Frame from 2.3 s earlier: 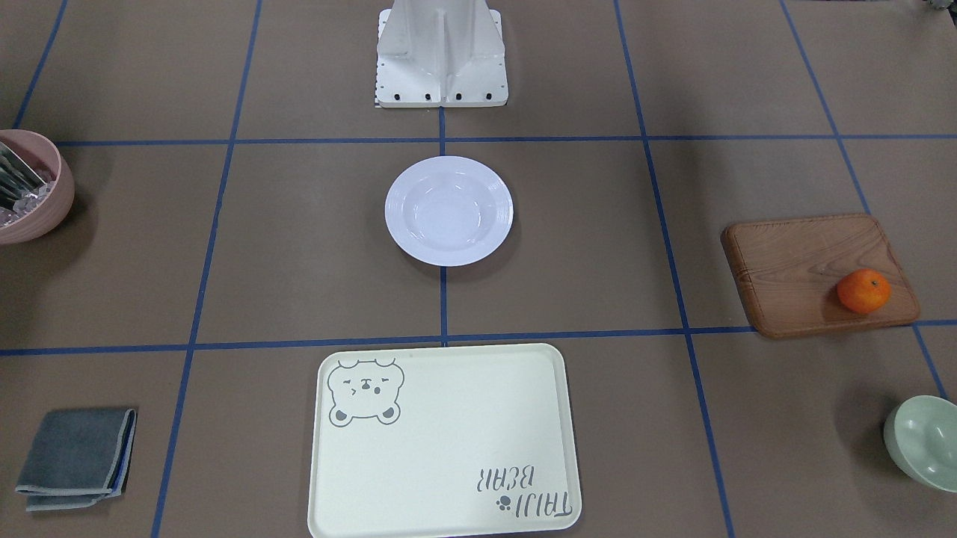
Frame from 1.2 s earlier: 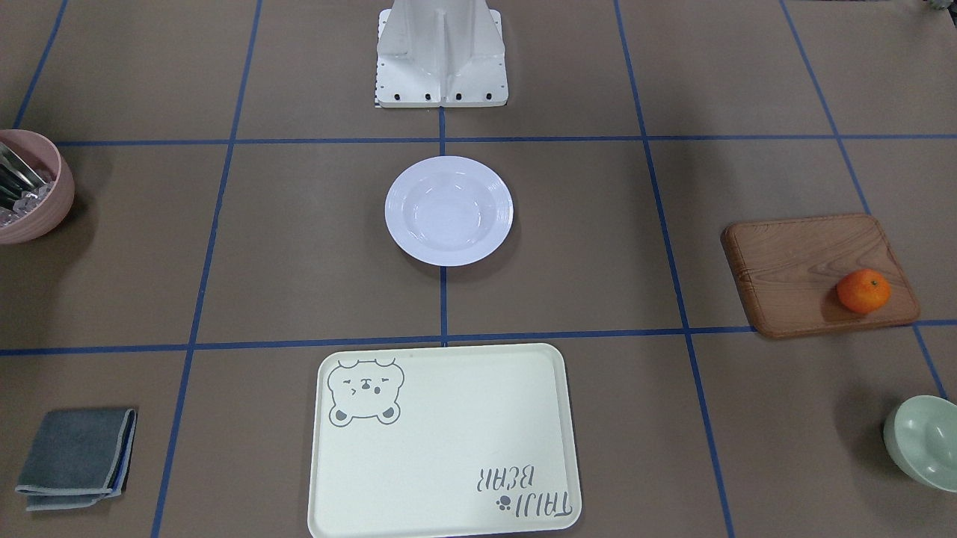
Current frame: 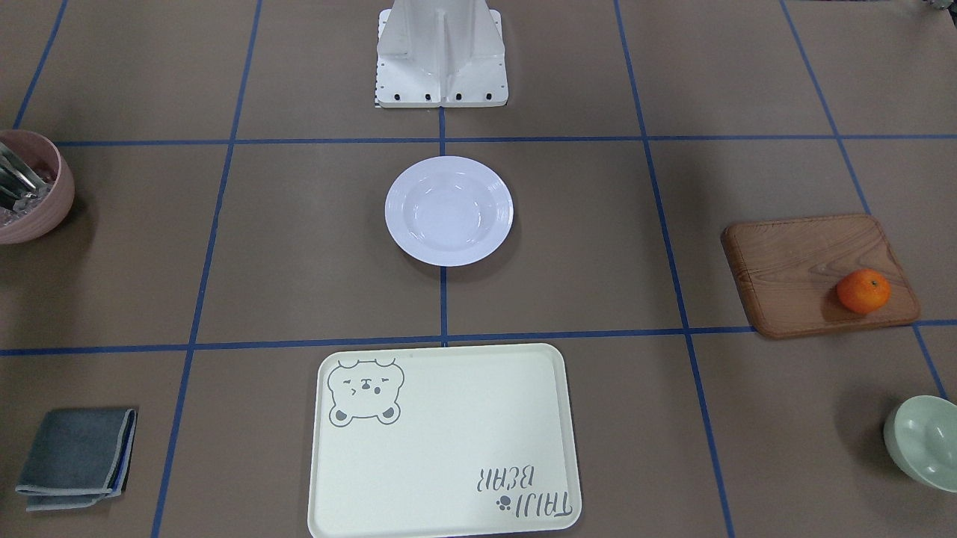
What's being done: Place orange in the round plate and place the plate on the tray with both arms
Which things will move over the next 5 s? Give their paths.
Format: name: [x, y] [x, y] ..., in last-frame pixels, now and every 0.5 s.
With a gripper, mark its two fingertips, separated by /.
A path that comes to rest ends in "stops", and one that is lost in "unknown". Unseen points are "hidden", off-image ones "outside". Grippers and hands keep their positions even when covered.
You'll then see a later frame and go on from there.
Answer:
orange: [863, 290] [863, 290] [863, 290] [863, 290] [863, 290] [832, 275] [800, 259] [626, 235] [528, 228] [463, 219] [454, 210]
robot's left gripper: outside outside/[928, 271] [911, 293]/[859, 284] [899, 295]/[847, 288] [880, 297]/[831, 290] [856, 295]/[815, 286] [805, 259]/[758, 258] [618, 232]/[572, 239] [510, 232]/[468, 240] [478, 217]/[439, 222] [473, 211]/[433, 216]
robot's right gripper: outside [41, 267]/outside [87, 263]/[20, 268] [88, 262]/[22, 268] [89, 263]/[22, 268] [90, 262]/[24, 267] [96, 263]/[32, 267] [106, 265]/[43, 269] [113, 267]/[50, 270] stops

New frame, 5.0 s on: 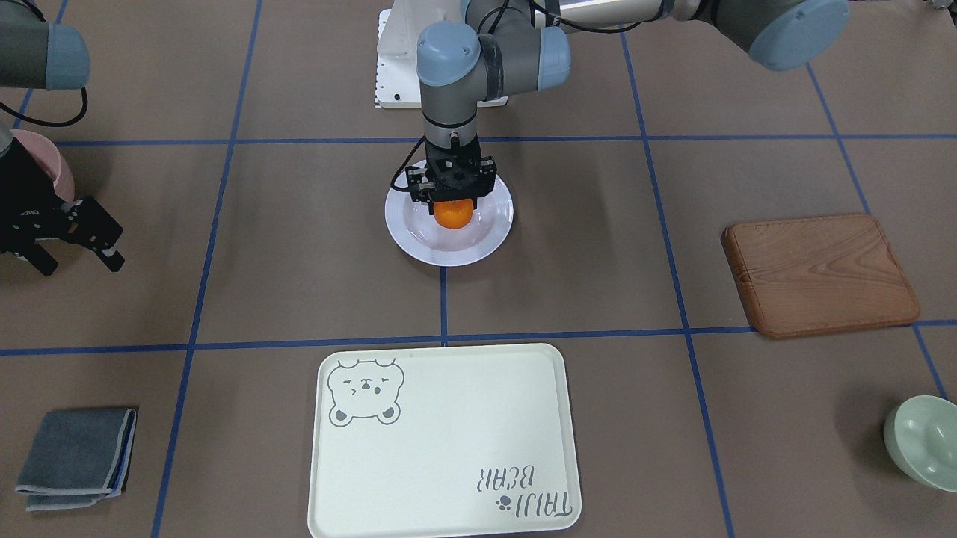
robot's left gripper: [473, 211]/[432, 216] [475, 204]/[424, 206] [585, 224]/[527, 219] [803, 262]/[733, 253] outside/[907, 253] outside outside outside outside stops
robot's right gripper: [118, 267]/[56, 271] [130, 262]/[70, 266] [159, 246]/[113, 251] [233, 223]/[198, 226] [309, 191]/[278, 196] [350, 179]/[318, 179] [402, 176]/[375, 174] [414, 173]/[392, 171] [416, 176]/[401, 175] [422, 177]/[409, 176] [427, 182]/[414, 181]

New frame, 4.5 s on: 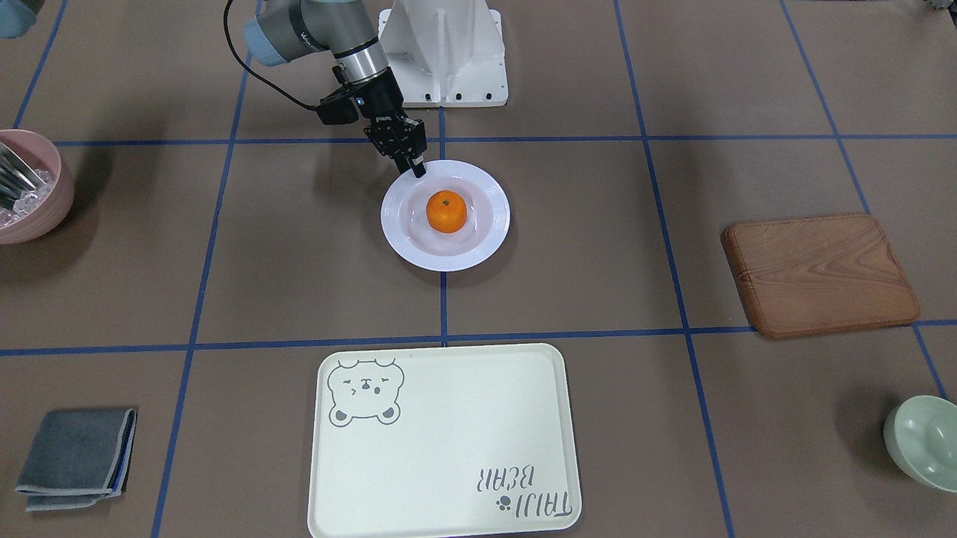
orange: [446, 211] [448, 213] [449, 216] [460, 221] [474, 227] [485, 231] [492, 235] [478, 309] [464, 386] [451, 456] [445, 464]
white round plate: [444, 215] [446, 218] [448, 220] [453, 223] [460, 226] [467, 225] [475, 218] [465, 290] [454, 364] [444, 433] [440, 440]
robot's right gripper: [421, 177]/[408, 176] [427, 181]/[414, 181] [427, 187]/[412, 186] [433, 191]/[418, 189] [435, 193]/[429, 193] [441, 186]/[440, 186] [446, 180]/[445, 180] [432, 215]/[432, 215] [430, 318]/[429, 317] [432, 385]/[431, 384] [432, 391]/[431, 387]

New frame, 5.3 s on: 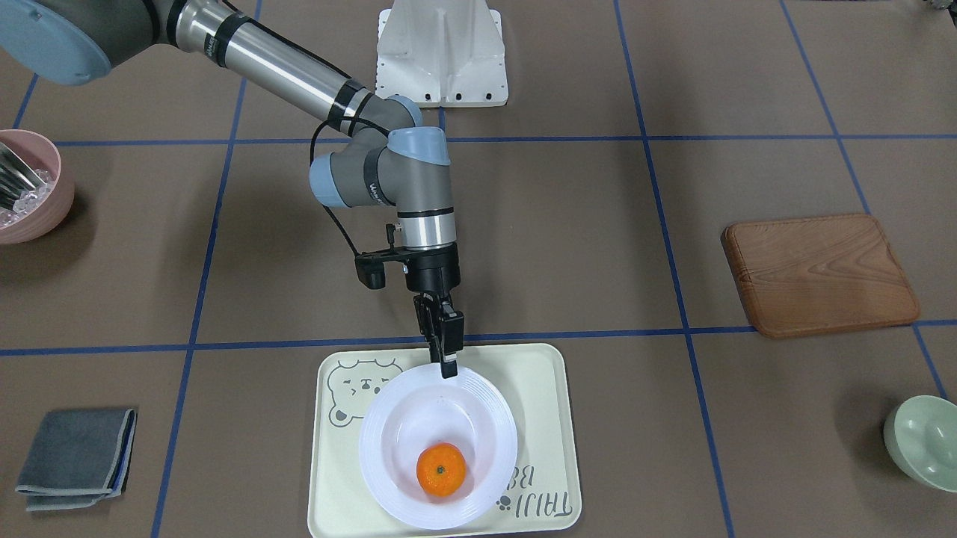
robot's right gripper: [449, 377]/[438, 367] [445, 339]/[397, 326] [299, 337]/[231, 336] [61, 320]/outside outside outside outside outside outside outside outside

